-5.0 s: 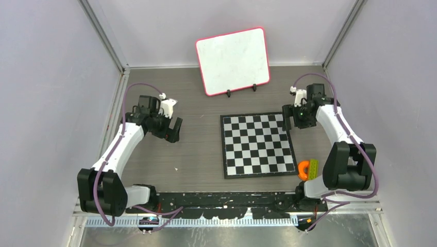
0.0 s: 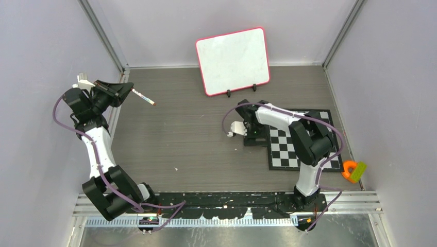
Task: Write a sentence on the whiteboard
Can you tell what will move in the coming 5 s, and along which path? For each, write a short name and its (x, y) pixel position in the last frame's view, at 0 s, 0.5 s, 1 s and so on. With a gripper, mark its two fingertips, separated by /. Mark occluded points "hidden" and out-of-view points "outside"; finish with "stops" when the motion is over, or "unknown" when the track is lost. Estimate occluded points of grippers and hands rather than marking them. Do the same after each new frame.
red-framed whiteboard: (233, 61) (233, 61) (233, 61) (233, 62) (234, 63) (228, 76) (215, 103) (211, 119) (215, 122) stops
white marker pen: (140, 95) (140, 95) (140, 95) (140, 95) (140, 95) (140, 95) (141, 97) (146, 97) (154, 95) (188, 93) (194, 87)
robot's left gripper: (132, 85)/(132, 84) (131, 85)/(132, 84) (131, 85)/(131, 84) (131, 84)/(131, 83) (131, 84)/(131, 83) (131, 85)/(131, 84) (132, 86)/(132, 85) (132, 86)/(133, 85) (145, 82)/(146, 81) (184, 77)/(184, 77) (188, 69)/(189, 68)
robot's right gripper: (265, 145)/(265, 130) (246, 87)/(257, 82) (251, 94)/(259, 93) (250, 93)/(258, 91) (253, 91)/(254, 91) (253, 105)/(255, 105) (242, 129)/(244, 128) (244, 145)/(249, 142) (238, 157)/(246, 151) (224, 108)/(239, 96) (202, 96)/(214, 92)

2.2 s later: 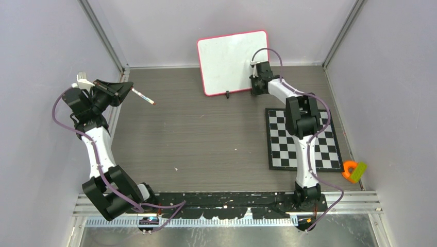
red-framed whiteboard: (234, 63) (223, 87) (209, 116) (213, 120) (216, 123) stops
white marker pen: (140, 95) (141, 96) (141, 98) (150, 96) (168, 94) (192, 90) (194, 87) (195, 89) (212, 102) (217, 127) (218, 134)
red-brown marker cap: hidden hidden hidden hidden hidden hidden hidden hidden (203, 91) (204, 120) (204, 128)
robot's left gripper: (131, 85)/(131, 83) (132, 86)/(132, 84) (133, 87)/(133, 86) (134, 87)/(134, 86) (164, 80)/(165, 79) (189, 72)/(189, 71) (189, 71)/(190, 70) (191, 72)/(191, 71) (185, 89)/(194, 97) (205, 113)/(206, 130) (210, 129)/(210, 134)
robot's right gripper: (253, 94)/(254, 93) (248, 115)/(250, 115) (242, 140)/(244, 138) (242, 151)/(250, 147) (231, 144)/(240, 135) (215, 92)/(229, 83) (196, 98)/(207, 95) (196, 99)/(197, 99) (221, 117)/(222, 116) (226, 140)/(226, 139) (227, 146)/(227, 146)

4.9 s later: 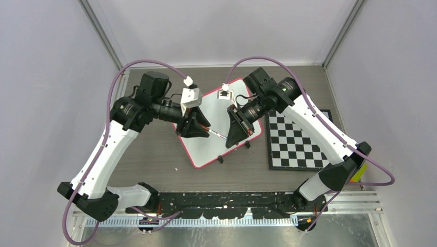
white marker pen: (218, 134) (217, 131) (217, 109) (217, 97) (218, 94) (219, 97) (220, 100) (221, 100) (235, 96) (249, 91) (263, 87)
red-brown marker cap: (205, 128) (203, 129) (203, 111) hidden hidden hidden hidden hidden hidden hidden hidden
robot's left gripper: (210, 126)/(210, 135) (208, 132)/(208, 134) (206, 112)/(206, 113) (208, 101)/(208, 102) (208, 98)/(208, 98) (209, 102)/(209, 102) (210, 103)/(210, 104) (211, 104)/(211, 105) (196, 94)/(196, 94) (154, 94)/(156, 95) (146, 133)/(148, 133)
robot's right gripper: (227, 145)/(227, 145) (226, 144)/(230, 136) (233, 112)/(242, 104) (222, 94)/(225, 94) (218, 93)/(220, 93) (216, 101)/(218, 100) (215, 102)/(217, 102) (216, 103)/(216, 103) (232, 87)/(233, 87) (252, 86)/(254, 86) (257, 89)/(258, 89)

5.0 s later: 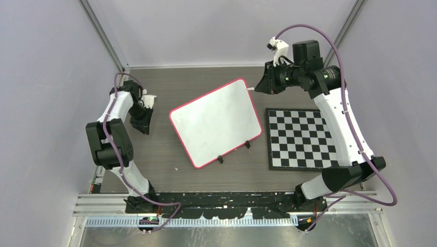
red-framed whiteboard: (216, 123) (216, 123) (216, 123) (216, 123) (216, 123) (217, 124) (223, 130) (229, 135) stops
white marker pen: (264, 87) (266, 87) (264, 91) (252, 93) (232, 99) (218, 105) (219, 111) (220, 118) (215, 123) (206, 124) (203, 121)
robot's left gripper: (146, 133)/(148, 133) (150, 139)/(152, 139) (148, 137)/(158, 140) (138, 106)/(154, 106) (170, 103)/(177, 104) (186, 107)/(187, 108) (192, 110)/(193, 110) (198, 119)/(199, 120) (185, 117)/(190, 119) stops
robot's right gripper: (257, 89)/(258, 88) (259, 90)/(260, 89) (256, 97)/(257, 96) (248, 92)/(249, 92) (217, 101)/(218, 100) (215, 107)/(216, 106) (217, 113)/(218, 112) (217, 120)/(217, 119) (212, 126)/(213, 125) (203, 126)/(204, 125) (198, 124)/(199, 123)

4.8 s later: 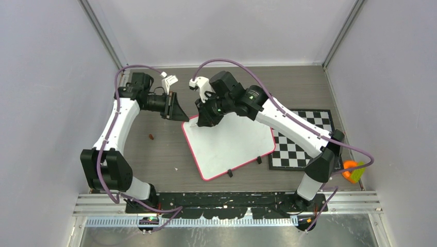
white marker pen: (203, 121) (202, 121) (203, 124) (207, 133) (205, 125) (206, 123) (204, 128) (205, 131) (209, 133) (212, 130) (212, 130)
robot's right gripper: (199, 124)/(200, 123) (197, 124)/(198, 123) (198, 126)/(200, 125) (203, 137)/(204, 135) (201, 126)/(202, 124) (202, 124)/(203, 123) (199, 129)/(200, 128) (202, 133)/(203, 131) (205, 135)/(207, 133) (208, 131)/(209, 130) (207, 131)/(209, 130)

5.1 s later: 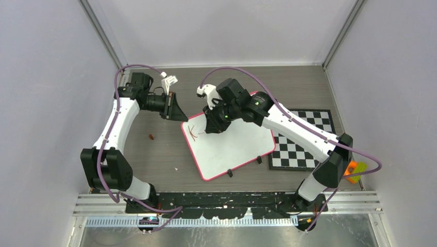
white marker pen: (212, 130) (211, 130) (211, 130) (211, 128) (210, 127) (213, 126) (211, 126) (210, 129) (214, 130) (216, 127) (218, 122)
robot's right gripper: (207, 131)/(208, 130) (207, 131)/(208, 130) (207, 132)/(208, 131) (206, 130)/(207, 129) (206, 130)/(207, 128) (210, 127)/(211, 126) (207, 126)/(209, 125) (207, 132)/(208, 131) (211, 131)/(213, 129) (212, 129)/(213, 128) (214, 124)/(215, 122)

